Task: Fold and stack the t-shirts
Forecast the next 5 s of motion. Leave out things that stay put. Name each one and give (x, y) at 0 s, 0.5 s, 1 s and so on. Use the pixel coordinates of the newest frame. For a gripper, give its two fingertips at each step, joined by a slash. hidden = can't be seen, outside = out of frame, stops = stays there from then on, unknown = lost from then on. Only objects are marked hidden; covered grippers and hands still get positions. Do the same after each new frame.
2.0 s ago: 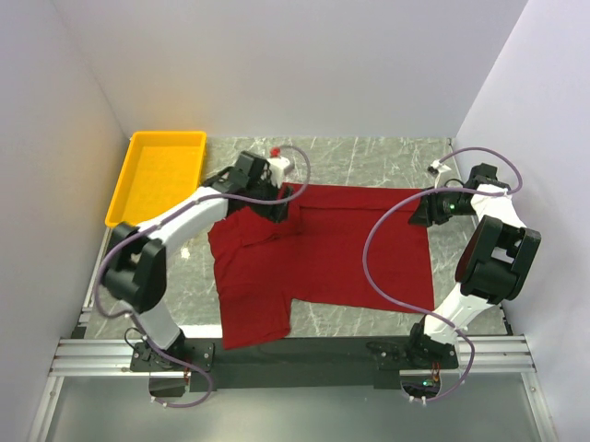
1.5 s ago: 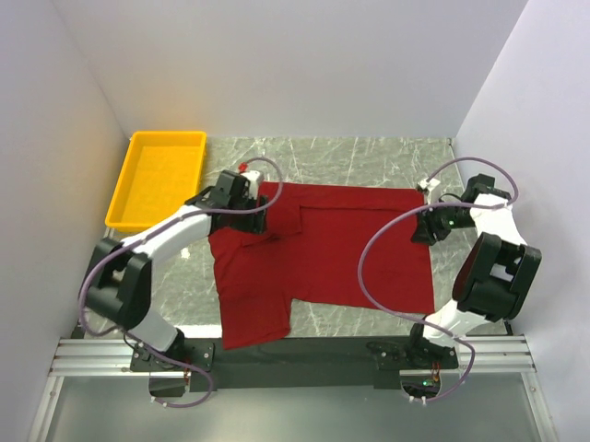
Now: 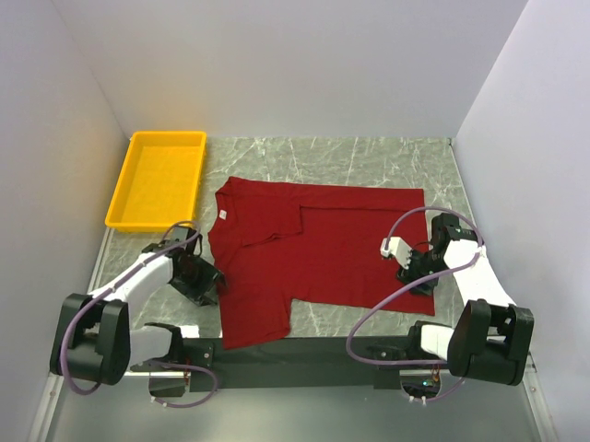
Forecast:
red t-shirt: (313, 252) (313, 252) (313, 252) (313, 251) (313, 251) (313, 251) (313, 248) (314, 241) (316, 231) stops
robot's left gripper: (216, 303)/(227, 287) (226, 293)/(226, 293) (229, 280)/(229, 280) (229, 283)/(229, 283) (229, 281)/(229, 281) (228, 275)/(228, 275) (224, 270)/(224, 270) (225, 257)/(225, 257) (224, 237)/(224, 237) (225, 231)/(225, 231) (223, 230)/(223, 230)
robot's right gripper: (410, 293)/(413, 279) (411, 295)/(412, 280) (415, 313)/(412, 298) (411, 315)/(408, 299) (409, 304)/(409, 304) (404, 299)/(404, 299) (414, 291)/(414, 291) (414, 280)/(414, 280) (415, 267)/(415, 267) (415, 250)/(415, 250) (411, 247)/(411, 247)

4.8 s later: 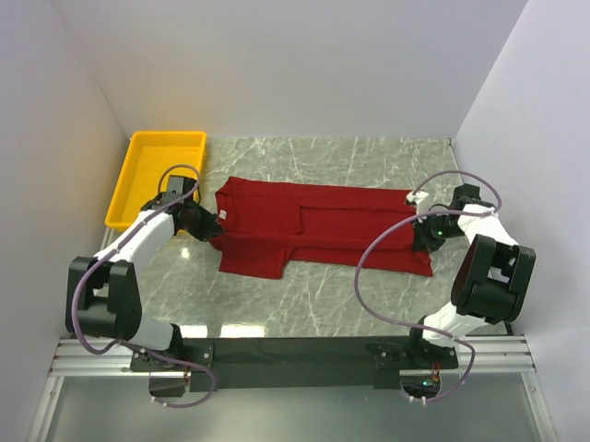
robot's left gripper: (224, 231)/(224, 231) (224, 228)/(224, 228) (224, 228)/(224, 228) (226, 222)/(226, 222) (227, 219)/(227, 218) (224, 206)/(236, 191) (212, 264)/(229, 251) (215, 272)/(228, 259) (223, 257)/(224, 257) (233, 210)/(233, 210) (244, 179)/(244, 179)
robot's right gripper: (412, 247)/(412, 247) (411, 248)/(411, 248) (411, 248)/(411, 248) (411, 248)/(411, 248) (411, 247)/(412, 246) (414, 231)/(421, 227) (393, 244)/(399, 239) stops

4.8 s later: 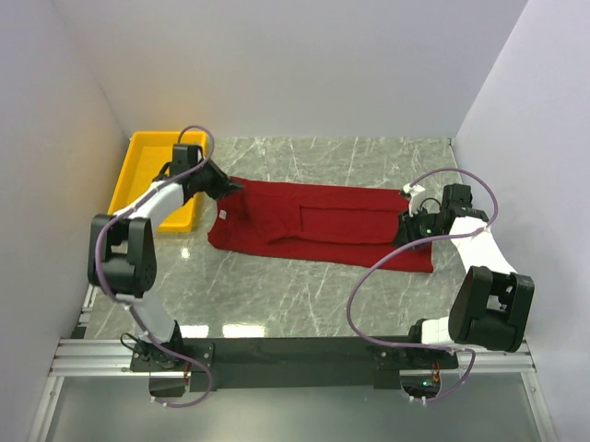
robot's left gripper: (242, 186)/(242, 186) (243, 185)/(250, 173) (244, 193)/(254, 182) (260, 225)/(272, 215) (202, 222)/(224, 202) (185, 243)/(207, 221) (186, 247)/(207, 226) (186, 251)/(208, 229) (186, 250)/(207, 229) (187, 251)/(209, 229) (195, 250)/(218, 233)
robot's right gripper: (391, 243)/(397, 239) (391, 242)/(396, 238) (385, 244)/(389, 240) (366, 244)/(370, 237) (298, 222)/(298, 211) (279, 224)/(278, 214) (276, 222)/(275, 218) (276, 221)/(276, 221) (281, 204)/(281, 204) (295, 184)/(295, 184) (301, 188)/(303, 186)

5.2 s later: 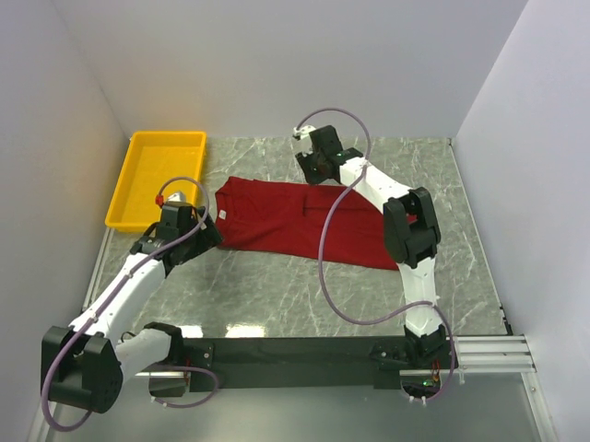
robot's left gripper: (198, 251)/(222, 237) (209, 240)/(227, 233) (221, 225)/(234, 223) (220, 237)/(232, 238) (225, 237)/(229, 237) (227, 235)/(227, 235) (226, 227)/(226, 227) (221, 234)/(221, 234) (221, 237)/(221, 237) (218, 245)/(218, 245) (217, 246)/(217, 246)
robot's right gripper: (306, 181)/(313, 176) (320, 211)/(326, 205) (357, 224)/(363, 218) (371, 226)/(377, 221) (377, 229)/(384, 225) (403, 232)/(411, 229) (425, 242)/(437, 243) (423, 249)/(435, 250) (420, 253)/(432, 254) (421, 256)/(433, 257) (420, 259)/(431, 260)

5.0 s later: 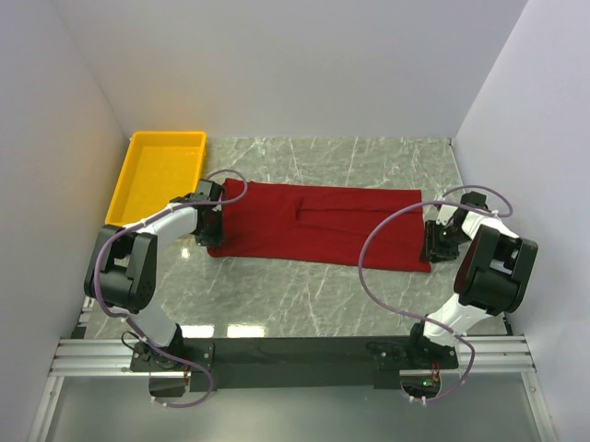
robot's left gripper: (217, 246)/(217, 246) (216, 247)/(216, 247) (216, 251)/(216, 251) (216, 258)/(216, 258) (211, 237)/(226, 233) (227, 222)/(236, 220) (228, 228)/(235, 227) (232, 226)/(232, 226) (224, 220)/(231, 219) (213, 186)/(236, 183) (187, 224)/(212, 212)
robot's right gripper: (419, 259)/(431, 260) (421, 258)/(421, 258) (429, 257)/(429, 257) (427, 258)/(437, 259) (431, 226)/(443, 226) (417, 233)/(428, 233) (415, 234)/(426, 234) (414, 234)/(425, 235) (414, 234)/(425, 234) (404, 210)/(416, 206) (407, 186)/(419, 181)

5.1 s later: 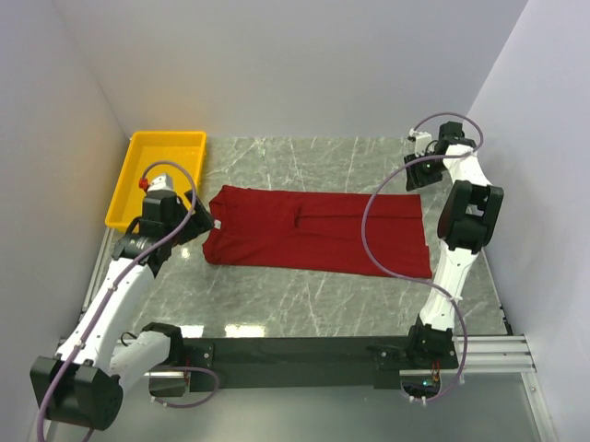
red t-shirt: (319, 232) (319, 232) (323, 235) (332, 242) (336, 247) stops
robot's left gripper: (187, 232)/(212, 219) (189, 239)/(212, 225) (193, 246)/(215, 232) (203, 246)/(223, 232) (216, 244)/(233, 231) (217, 238)/(233, 228) (222, 226)/(230, 225) (229, 235)/(236, 238) (226, 232)/(232, 235) (229, 236)/(229, 236) (231, 224)/(232, 225)
robot's right gripper: (407, 189)/(419, 185) (408, 197)/(420, 194) (416, 205)/(416, 205) (441, 248)/(441, 248) (443, 243)/(461, 243) (359, 190)/(370, 183) (328, 194)/(337, 188) (329, 199)/(339, 194) stops

